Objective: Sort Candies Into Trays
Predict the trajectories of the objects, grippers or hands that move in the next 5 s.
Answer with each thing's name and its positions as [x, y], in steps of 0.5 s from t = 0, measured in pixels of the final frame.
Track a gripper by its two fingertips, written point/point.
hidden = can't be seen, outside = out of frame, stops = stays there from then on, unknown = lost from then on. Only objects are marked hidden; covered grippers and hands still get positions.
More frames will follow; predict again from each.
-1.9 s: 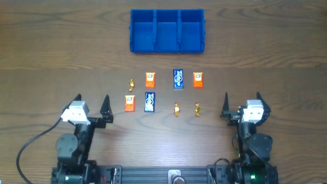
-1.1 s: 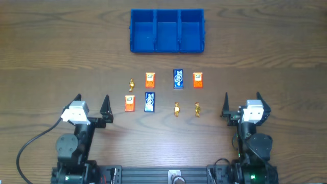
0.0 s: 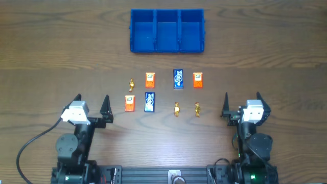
orange Tic Tac box: [130, 103] [130, 103] [130, 103] [130, 103] hidden hidden hidden hidden hidden [142, 41] hidden
robot's left gripper: [84, 91]/[110, 95] [84, 91]/[110, 95] [89, 94]/[115, 98] [121, 94]/[143, 97] [126, 99]/[141, 99] [130, 79]/[138, 79] [143, 21]/[152, 21] [135, 24]/[159, 25] [145, 79]/[164, 79] [152, 81]/[161, 81] [153, 59]/[161, 59]

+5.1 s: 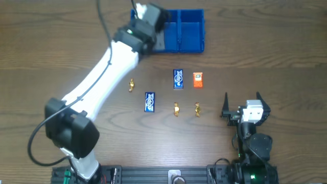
orange Tic Tac box: [198, 80] [198, 80] [198, 80] [198, 80] hidden hidden hidden [137, 42] stops
robot's left gripper: [151, 34]/[160, 34] [141, 32]/[151, 32] [186, 47]/[210, 50] [197, 77]/[215, 79] [200, 79]/[208, 79] [154, 10]/[164, 9] [141, 23]/[151, 23] [90, 3]/[123, 2] [73, 86]/[102, 88] [81, 91]/[108, 94] [81, 91]/[108, 94]
robot's right gripper: [227, 93]/[256, 92] [227, 93]/[256, 92] [227, 93]/[256, 92] [227, 93]/[256, 92] [227, 93]/[256, 92] [227, 93]/[256, 92] [227, 93]/[256, 92] [227, 93]/[256, 92] [227, 93]/[256, 92] [227, 93]/[256, 92] [219, 90]/[246, 88]

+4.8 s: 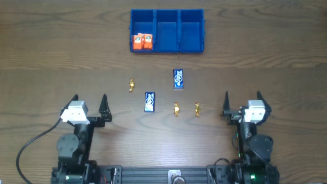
blue Eclipse mint tin: [150, 102] [150, 102] [150, 102] [150, 102] [150, 98] hidden hidden [169, 40] stops
robot's right gripper: [227, 92]/[257, 91] [186, 62]/[211, 58] [132, 102]/[156, 98] [142, 102]/[162, 103] [148, 98]/[155, 98] [161, 14]/[169, 13] [162, 26]/[176, 25] [170, 62]/[187, 61] [168, 82]/[182, 82] [173, 81]/[180, 81] [162, 19]/[170, 19]

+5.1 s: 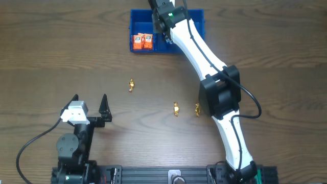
gold-wrapped candy: [131, 85] [131, 85] [131, 85] hidden hidden hidden hidden [191, 34] stops
robot's right gripper: [163, 22]/[171, 21] [155, 32]/[171, 30] [123, 78]/[138, 75] [128, 86]/[139, 84] [133, 84]/[136, 84] [191, 12]/[194, 13] [188, 27]/[196, 28] [168, 45]/[193, 45] [167, 104]/[188, 102] [170, 110]/[183, 110] [173, 109]/[178, 109]

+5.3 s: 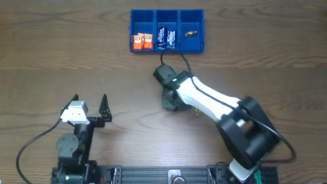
gold-wrapped candy: [197, 109] [197, 109] [197, 109] [197, 109] [197, 109] [197, 109] hidden hidden [188, 41] [191, 44] [192, 46]
robot's right gripper: [173, 105]/[177, 105] [188, 22]/[193, 23] [187, 32]/[200, 32] [190, 98]/[208, 98] [191, 108]/[205, 109] [196, 109]/[199, 109] [198, 36]/[202, 36] [196, 23]/[199, 23] [183, 20]/[203, 20] [242, 39]/[273, 47] [237, 85]/[266, 88]

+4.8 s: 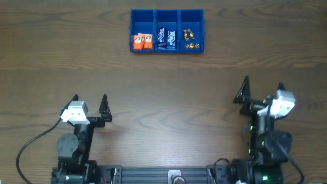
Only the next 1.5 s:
robot's right gripper: [246, 76]/[278, 82] [228, 92]/[255, 92] stops

